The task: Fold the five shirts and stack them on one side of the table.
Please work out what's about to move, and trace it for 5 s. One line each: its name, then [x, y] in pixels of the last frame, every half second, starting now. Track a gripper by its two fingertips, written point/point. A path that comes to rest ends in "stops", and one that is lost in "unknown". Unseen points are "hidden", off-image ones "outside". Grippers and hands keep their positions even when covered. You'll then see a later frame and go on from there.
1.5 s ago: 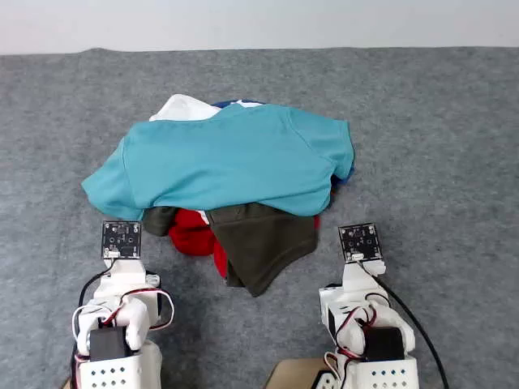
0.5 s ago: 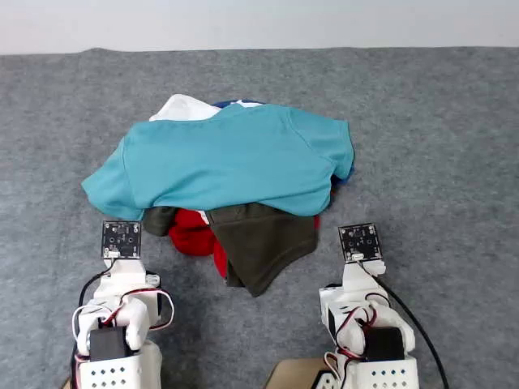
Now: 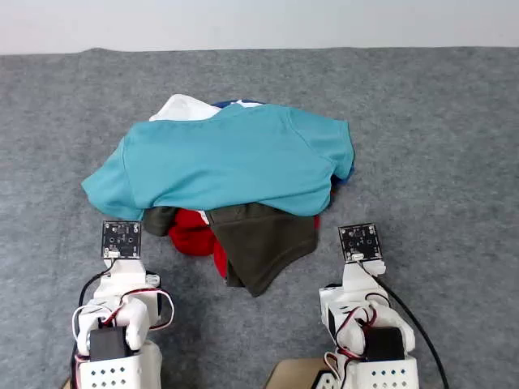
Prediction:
left gripper: [134, 273]/[127, 273] [134, 273]/[127, 273] [134, 273]/[127, 273] [136, 273]/[129, 273] [141, 273]/[134, 273] [140, 261]/[134, 261] [125, 212]/[117, 213] [127, 197]/[116, 196] [183, 195]/[161, 190] [238, 194]/[206, 184] [235, 212]/[224, 208]
right gripper: [357, 276]/[350, 277] [357, 276]/[350, 277] [357, 276]/[350, 277] [357, 276]/[350, 277] [357, 276]/[350, 277] [357, 276]/[350, 277] [357, 276]/[350, 277] [361, 276]/[355, 277] [382, 277]/[376, 277] [403, 278]/[397, 276] [402, 279]/[396, 278]

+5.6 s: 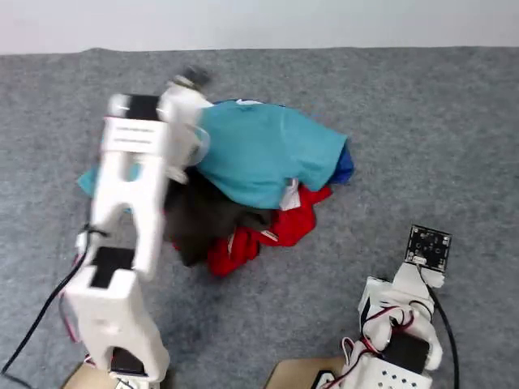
teal shirt: [223, 155] [137, 178] [36, 221] [44, 219] [44, 219] [44, 219] [44, 219] [44, 219] hidden [44, 225] [44, 225]
dark olive shirt: [204, 211] [127, 218] [51, 257] [45, 271] stops
white shirt: [218, 159] [218, 159] [218, 159] [218, 159] [218, 159] [218, 160] [210, 157] [167, 133] [68, 185] [34, 222] [22, 227]
red shirt: [242, 220] [242, 220] [242, 220] [242, 220] [242, 220] [242, 219] [228, 217] [158, 211] [70, 266] [40, 289] [26, 290]
blue shirt with white print: [256, 149] [256, 149] [256, 149] [256, 149] [256, 149] [256, 149] [255, 149] [249, 151] [216, 167] [208, 171] [208, 171]
left gripper: [186, 170]/[178, 168] outside outside [10, 176]/[0, 211] [212, 154]/[156, 148] [225, 181]/[195, 177] [213, 192]/[206, 190] [109, 139]/[100, 140] outside outside outside

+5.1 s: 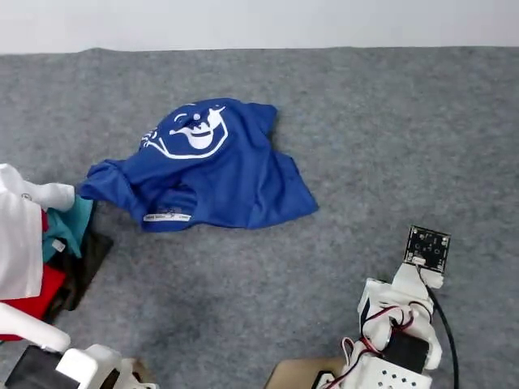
white shirt: [20, 227] [34, 226] [34, 227] [33, 233] stops
red shirt: [24, 289] [32, 294] [32, 295] [34, 298] stops
blue shirt with white print: [208, 171] [208, 171] [208, 171] [208, 171] [208, 171] [208, 171] [208, 171] [208, 171] [203, 169] [190, 176] [168, 192]
left gripper: outside outside outside outside [79, 172]/[42, 188] [252, 177]/[210, 162] [313, 213]/[281, 190] [310, 208]/[289, 192] [295, 178]/[289, 174] [266, 158]/[258, 154] [177, 176]/[169, 174]
right gripper: [401, 284]/[394, 282] [401, 284]/[394, 282] [399, 284]/[393, 282] [393, 283]/[387, 281] [391, 280]/[384, 279] [390, 280]/[384, 279] [390, 280]/[384, 279] [390, 280]/[384, 279] [390, 280]/[384, 279] [410, 268]/[379, 270] [409, 251]/[368, 263]

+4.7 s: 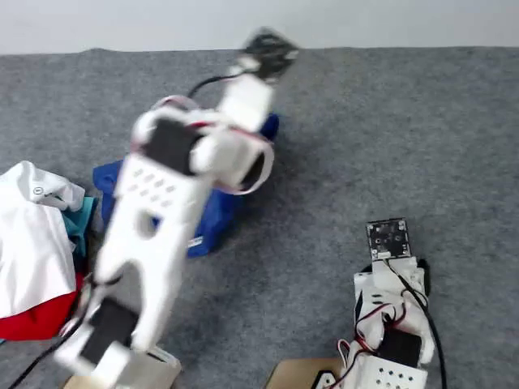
blue shirt with white print: [183, 182] [158, 198] [144, 214] [148, 217] [149, 218] [149, 218] [150, 218] [152, 217] [148, 207] [143, 176] [157, 203]
left gripper: [247, 155]/[238, 151] [131, 189]/[123, 189] [41, 229]/[34, 233] [55, 245]/[48, 249] [53, 254]/[45, 258] [53, 254]/[45, 258] [53, 254]/[45, 258] [53, 254]/[45, 258] [42, 207]/[34, 211] [6, 141]/[0, 145] [27, 160]/[19, 164]
right gripper: [423, 260]/[376, 264] [400, 246]/[363, 262] [383, 234]/[352, 259] [344, 207]/[316, 238] [283, 197]/[263, 225] [264, 200]/[250, 220] [246, 203]/[237, 214] [240, 198]/[235, 203] [273, 151]/[268, 157] [317, 105]/[310, 113] [311, 135]/[304, 142]

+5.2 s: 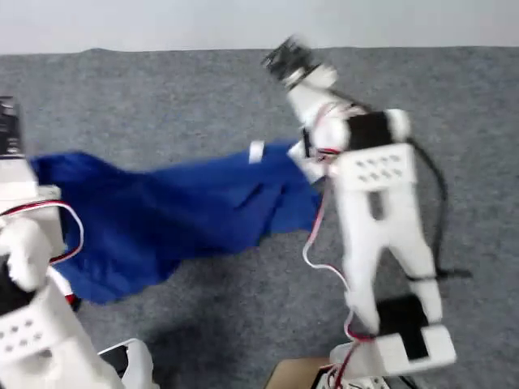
blue shirt with white print: [162, 214] [166, 221] [170, 228] [173, 233] [174, 231] [173, 222] [169, 189] [173, 174] [187, 189] [205, 216] [223, 243]
left gripper: [35, 168]/[26, 171] [49, 190]/[40, 193] [63, 212]/[54, 214] [74, 230]/[66, 232] [73, 227]/[65, 229] [62, 208]/[54, 209] [25, 164]/[17, 166] [8, 142]/[1, 146] [9, 145]/[3, 148] [15, 154]/[7, 154] [21, 162]/[12, 159]
right gripper: [308, 147]/[302, 154] [290, 168]/[285, 175] [271, 188]/[268, 195] [258, 203]/[255, 209] [262, 187]/[260, 194] [270, 157]/[266, 164] [313, 120]/[307, 127] [379, 101]/[369, 110] [405, 114]/[394, 123] [395, 139]/[386, 148] [386, 164]/[379, 173]

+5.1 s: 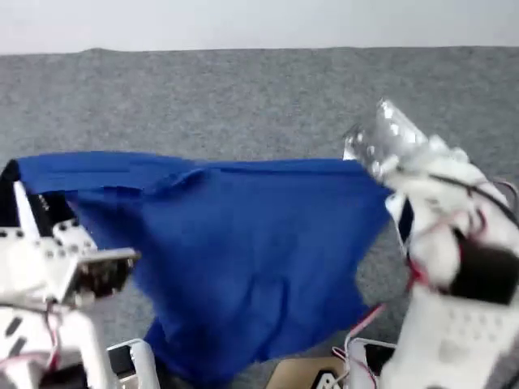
blue shirt with white print: [227, 248] [264, 273] [263, 274] [263, 275] [263, 275] [263, 275] [263, 275] [263, 243] [263, 207] [228, 177] [224, 216]
left gripper: [23, 164]/[13, 160] [68, 155]/[62, 155] [110, 177]/[94, 174] [178, 212]/[157, 204] [233, 238]/[214, 227] [237, 244]/[221, 235] [235, 234]/[226, 229] [204, 164]/[195, 161] [170, 87]/[158, 85] [78, 70]/[56, 49] [15, 124]/[0, 113]
right gripper: [384, 169]/[377, 177] [382, 169]/[376, 176] [369, 176]/[364, 183] [364, 181]/[358, 187] [364, 181]/[358, 187] [364, 181]/[358, 187] [364, 181]/[358, 187] [405, 154]/[396, 162] [452, 124]/[439, 133] [489, 165]/[469, 177] [517, 174]/[486, 187]

